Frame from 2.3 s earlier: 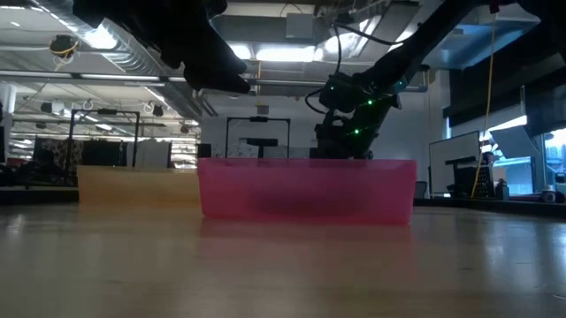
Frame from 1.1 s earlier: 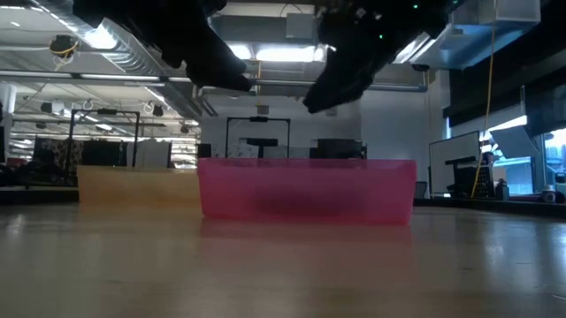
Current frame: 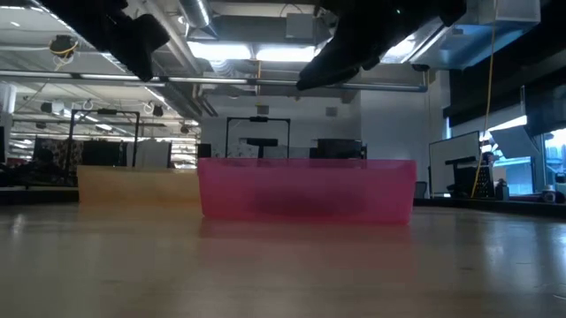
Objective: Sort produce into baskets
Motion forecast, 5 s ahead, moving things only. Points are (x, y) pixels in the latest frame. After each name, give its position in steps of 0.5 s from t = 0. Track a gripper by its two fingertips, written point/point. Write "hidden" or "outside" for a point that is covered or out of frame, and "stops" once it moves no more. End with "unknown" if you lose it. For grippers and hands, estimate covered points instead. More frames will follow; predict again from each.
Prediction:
reddish-brown sweet potato: hidden hidden hidden hidden hidden hidden hidden (42, 203) (53, 196) (104, 150) (229, 76)
robot's left gripper: (146, 79)/(105, 50) outside outside outside outside (90, 186)/(71, 186) (84, 153)/(49, 134) (43, 190)/outside (51, 207)/(14, 215) (101, 154)/(82, 154) (227, 88)/(222, 87)
robot's right gripper: (303, 78)/(299, 88) (304, 79)/(299, 87) (304, 80)/(299, 87) (305, 81)/(299, 88) (305, 81)/(299, 88) (302, 77)/(298, 85) (302, 77)/(298, 86) (302, 77)/(299, 87) (301, 75)/(299, 87) (294, 82)/(294, 95) (294, 57)/(293, 75)

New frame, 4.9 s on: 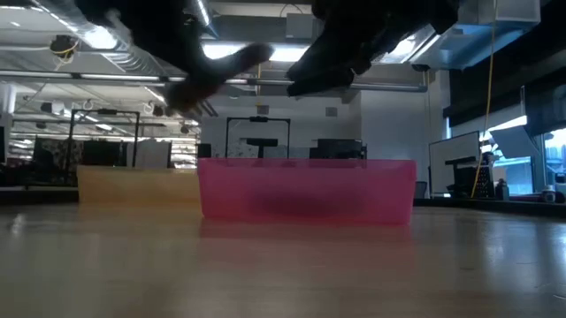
reddish-brown sweet potato: (218, 75) (265, 88) (277, 139) (275, 177) (276, 194) (277, 207) stops
robot's left gripper: (215, 85)/(209, 83) (262, 87)/(261, 88) (275, 140)/(273, 144) (270, 182)/(266, 184) (273, 182)/(268, 183) (259, 103)/(252, 93) (238, 54)/(226, 35) (200, 37)/(173, 7) (4, 64)/outside outside outside
robot's right gripper: (290, 76)/(290, 92) (319, 23)/(318, 43) (326, 30)/(324, 49) (327, 32)/(325, 51) (329, 35)/(327, 54) (332, 41)/(329, 58) (333, 42)/(330, 59) (337, 47)/(333, 64) (335, 71)/(330, 82) (334, 81)/(328, 90) (334, 81)/(327, 90)

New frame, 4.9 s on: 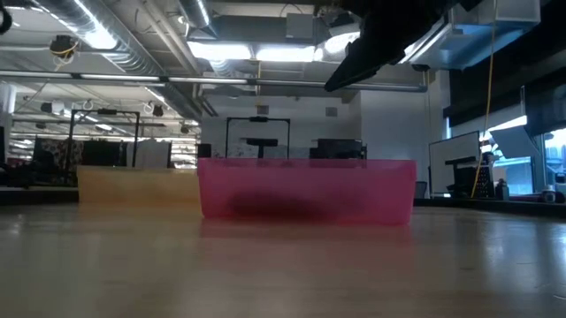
orange fruit: hidden hidden hidden hidden hidden (191, 84) (241, 91) (272, 113) (287, 146) hidden hidden
robot's left gripper: outside outside outside outside (51, 111)/(39, 93) (209, 59)/(207, 49) (238, 74)/(243, 71) (260, 107)/(267, 105) (282, 136)/(289, 137) (269, 168)/(276, 169) (269, 168)/(276, 169)
robot's right gripper: (334, 81)/(327, 90) (334, 81)/(328, 90) (334, 81)/(328, 90) (334, 82)/(328, 90) (331, 72)/(325, 82) (319, 57)/(319, 74) (313, 53)/(314, 74) (296, 48)/(296, 66) (297, 46)/(296, 64) (300, 50)/(299, 67) (300, 50)/(299, 67)

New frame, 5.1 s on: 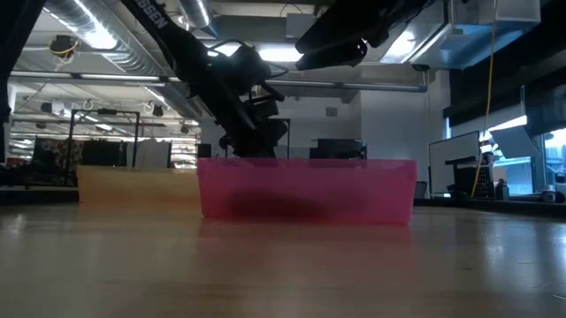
robot's left gripper: (268, 168)/(276, 169) (266, 137)/(275, 137) (240, 70)/(241, 63) (169, 42)/(149, 16) outside outside outside outside outside outside (32, 83)/(11, 73)
robot's right gripper: (300, 50)/(299, 67) (301, 51)/(300, 69) (303, 53)/(301, 71) (302, 54)/(300, 70) (305, 58)/(300, 70) (309, 68)/(302, 73) (309, 68)/(301, 72) (308, 67)/(301, 71) (309, 67)/(301, 72) (310, 70)/(303, 74) (336, 76)/(332, 79)

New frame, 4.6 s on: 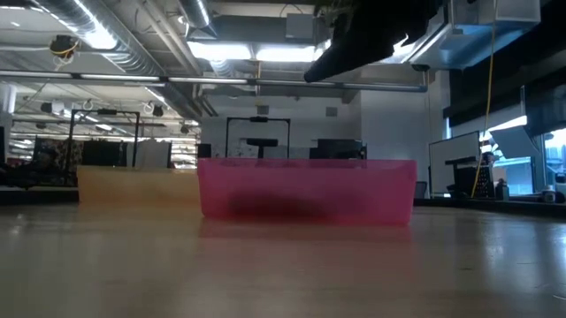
yellow lemon: hidden (75, 85) (201, 99) (256, 112) (273, 138) hidden hidden hidden hidden hidden hidden
robot's left gripper: outside (71, 83)/(57, 76) (193, 94)/(193, 95) (250, 100)/(257, 100) (272, 155)/(278, 155) (263, 169)/(269, 170) (260, 168)/(271, 169) (268, 122)/(277, 121) (254, 98)/(259, 95) (253, 95)/(256, 88) (254, 88)/(257, 77)
robot's right gripper: (313, 76)/(307, 79) (343, 81)/(339, 82) (352, 94)/(350, 92) (354, 100)/(354, 95) (354, 100)/(357, 96) (353, 99)/(357, 94) (354, 100)/(358, 94) (349, 96)/(352, 95) (486, 86)/(468, 102) outside outside

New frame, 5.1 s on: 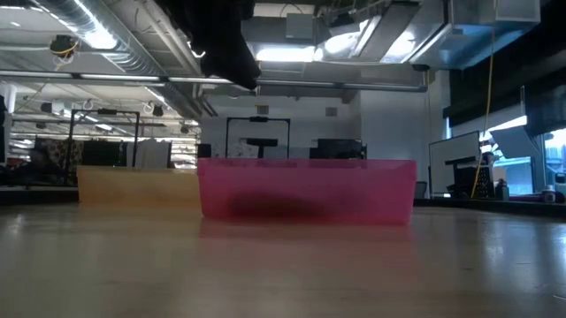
yellow lemon: hidden hidden hidden hidden hidden (419, 131) (382, 131) (360, 149) hidden hidden hidden
robot's left gripper: (254, 87)/(257, 76) (254, 86)/(258, 77) (254, 86)/(258, 77) (254, 86)/(258, 77) (258, 92)/(263, 85) (264, 107)/(269, 101) (263, 110)/(266, 108) (267, 107)/(270, 106) stops
robot's right gripper: outside outside outside outside outside/(564, 124) (449, 124)/(448, 117) (384, 130)/(387, 124) (357, 144)/(363, 142) (345, 168)/(351, 169) stops

